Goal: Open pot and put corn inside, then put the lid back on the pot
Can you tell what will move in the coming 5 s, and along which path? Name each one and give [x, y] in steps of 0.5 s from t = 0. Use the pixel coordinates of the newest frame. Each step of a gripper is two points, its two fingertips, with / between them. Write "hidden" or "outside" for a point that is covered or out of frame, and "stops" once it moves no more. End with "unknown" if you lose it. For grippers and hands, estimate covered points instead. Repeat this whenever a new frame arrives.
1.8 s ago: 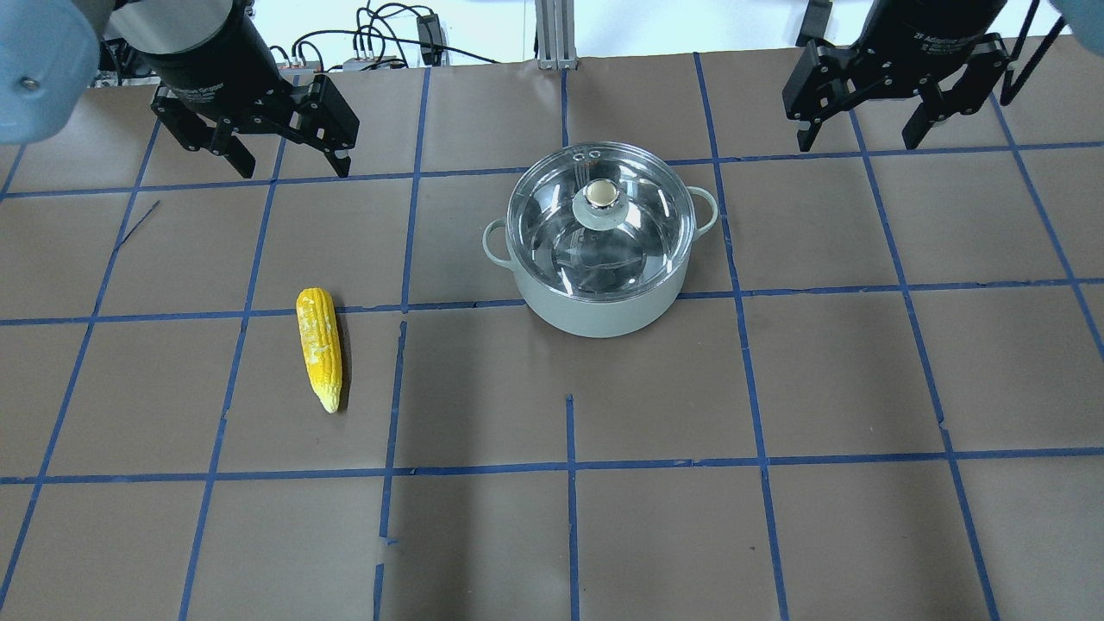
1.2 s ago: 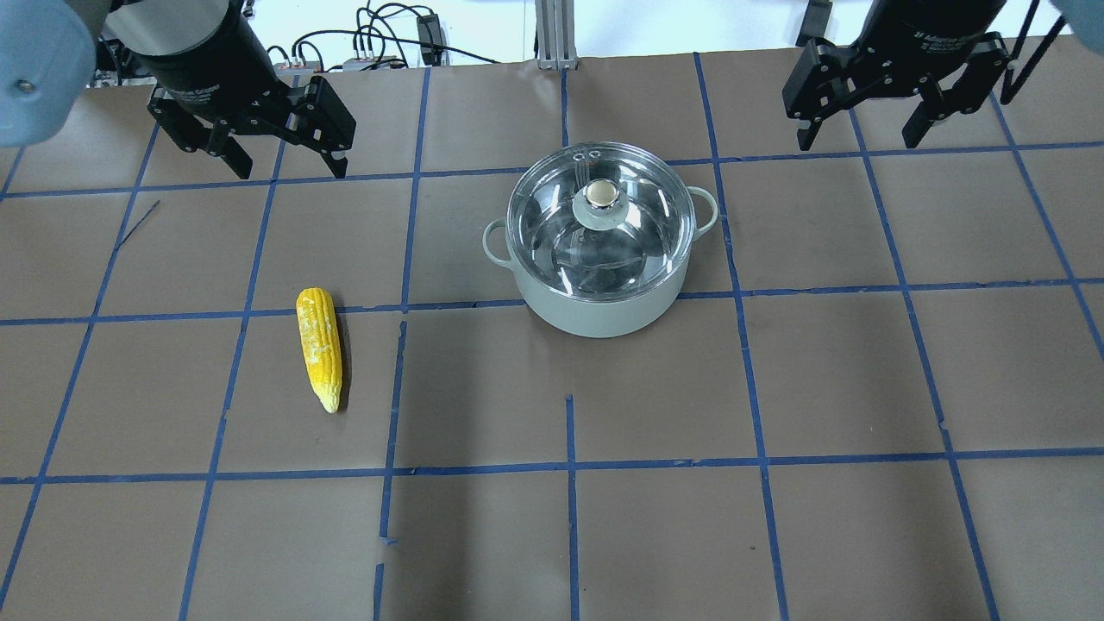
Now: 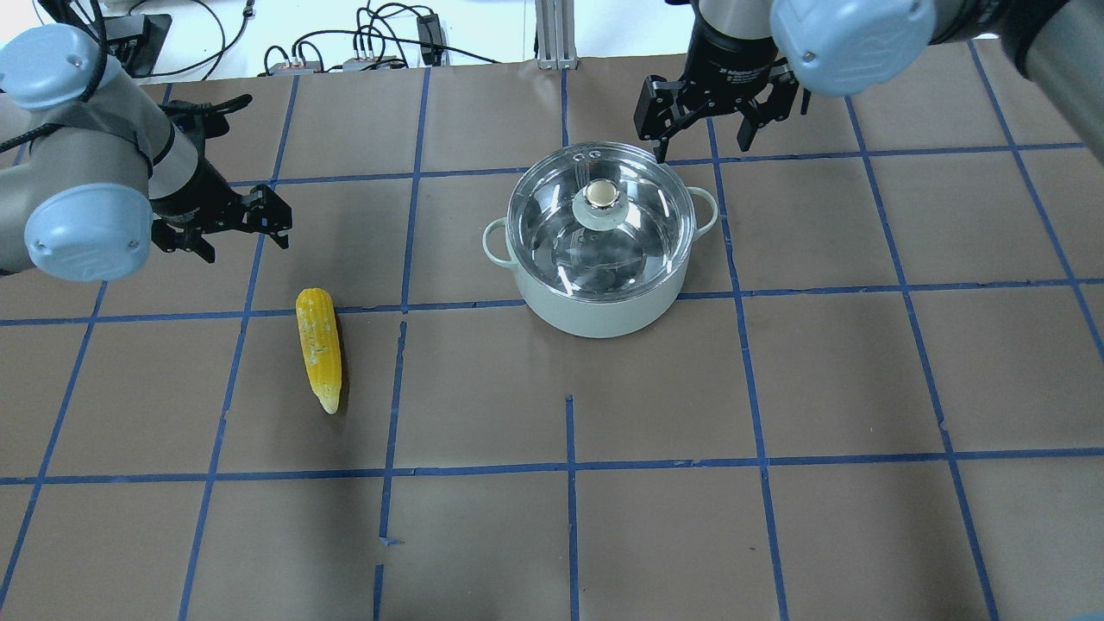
yellow corn cob: [319, 348] [319, 348] [319, 348] [319, 348] [319, 348] [321, 349] [323, 350] [322, 341] [317, 313] [310, 283] [288, 243]
glass pot lid: [600, 219] [600, 219] [600, 219] [600, 219] [600, 219] [600, 219] [600, 219] [601, 219] [602, 217] [611, 209] [668, 154]
robot's left gripper: [215, 253]/[282, 240] [217, 283]/[284, 262] [241, 287]/[308, 266] [263, 301]/[327, 280] [276, 314]/[338, 295] [284, 323]/[344, 306] [292, 325]/[349, 308] [312, 318]/[339, 310] [304, 295]/[324, 288] [305, 247]/[321, 243] [288, 209]/[303, 205]
robot's right gripper: [664, 157]/[742, 147] [623, 168]/[692, 152] [615, 170]/[686, 160] [594, 172]/[666, 173] [576, 181]/[645, 179] [575, 183]/[641, 180] [571, 193]/[634, 189] [576, 196]/[634, 190] [586, 194]/[624, 191] [589, 182]/[625, 179] [647, 119]/[691, 113]

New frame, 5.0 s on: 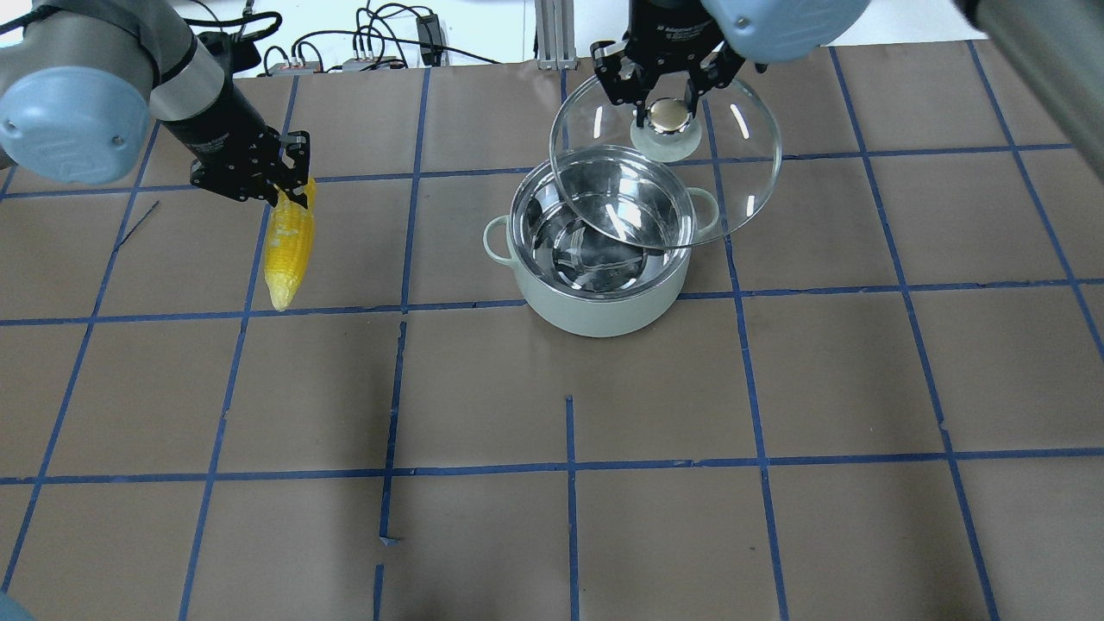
yellow corn cob: [288, 243] [303, 220] [406, 201] [540, 188] [590, 191] [601, 218] [598, 235] [580, 238] stops
glass pot lid: [666, 154] [789, 188] [833, 230] [828, 265] [830, 264] [829, 265] [811, 259] [768, 247] [691, 243] [639, 235] [614, 224]
robot's left gripper: [288, 209]/[303, 205] [281, 184]/[298, 180] [399, 160]/[416, 156] [524, 155]/[539, 149] [563, 158]/[579, 152] [541, 163]/[598, 142] [474, 137]/[541, 120] [358, 119]/[431, 108] [292, 166]/[373, 155] [233, 155]/[315, 150] [202, 148]/[291, 145]
robot's right gripper: [645, 120]/[689, 114] [791, 119]/[844, 110] [808, 217]/[860, 210] [806, 229]/[857, 221] [807, 227]/[858, 219] [807, 227]/[857, 219] [800, 221]/[850, 213] [749, 216]/[794, 209] [668, 222]/[707, 214] [619, 211]/[656, 202] [595, 202]/[630, 194]

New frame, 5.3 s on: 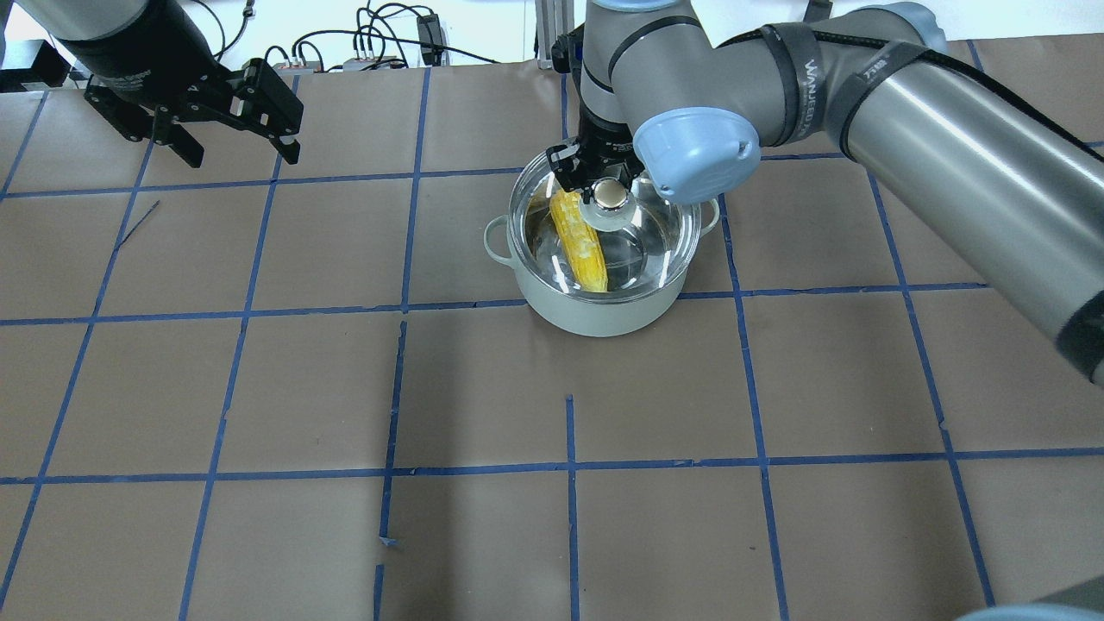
robot's left gripper: [204, 160]/[293, 157] [218, 192]/[305, 189] [236, 213]/[320, 209] [234, 207]/[318, 203] [263, 204]/[344, 192] [260, 202]/[341, 190] [232, 206]/[316, 199] stops
robot's right gripper: [588, 196]/[623, 187] [584, 189]/[619, 180] [583, 189]/[618, 180] [583, 192]/[617, 183] [584, 194]/[618, 185] [575, 192]/[629, 178] [571, 180]/[636, 164] [620, 112]/[694, 98] [762, 126]/[849, 114] [801, 228]/[895, 215] [823, 214]/[924, 199]

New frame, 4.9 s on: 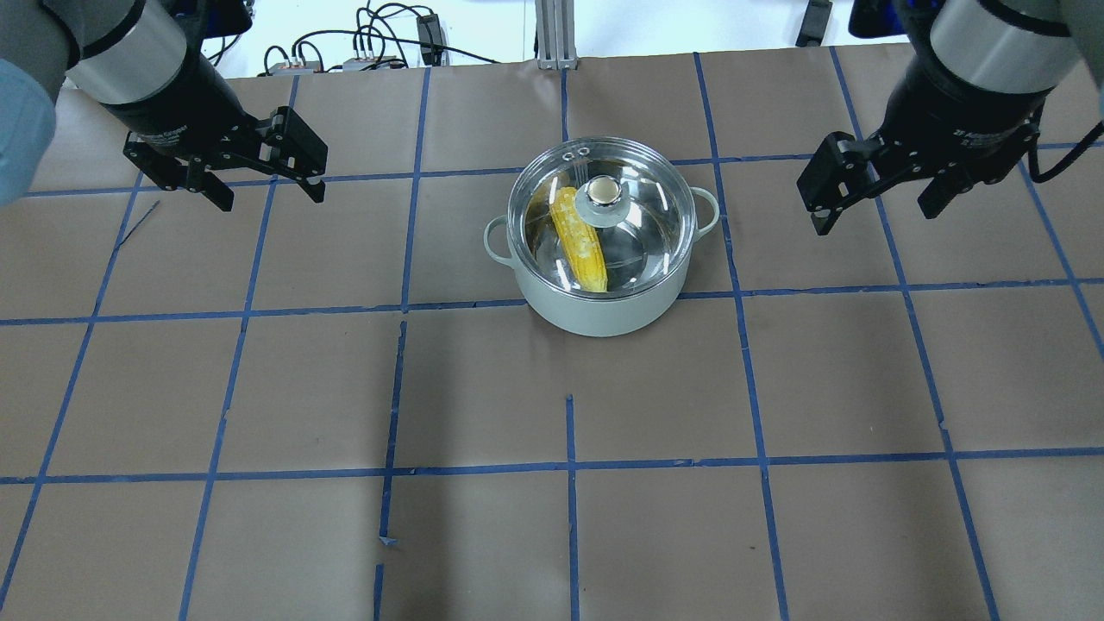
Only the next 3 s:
robot's right gripper: [820, 226]/[919, 211] [815, 187]/[913, 170] [813, 157]/[909, 141] [819, 165]/[911, 153] [815, 190]/[907, 178] [814, 190]/[906, 178] [805, 193]/[896, 180]

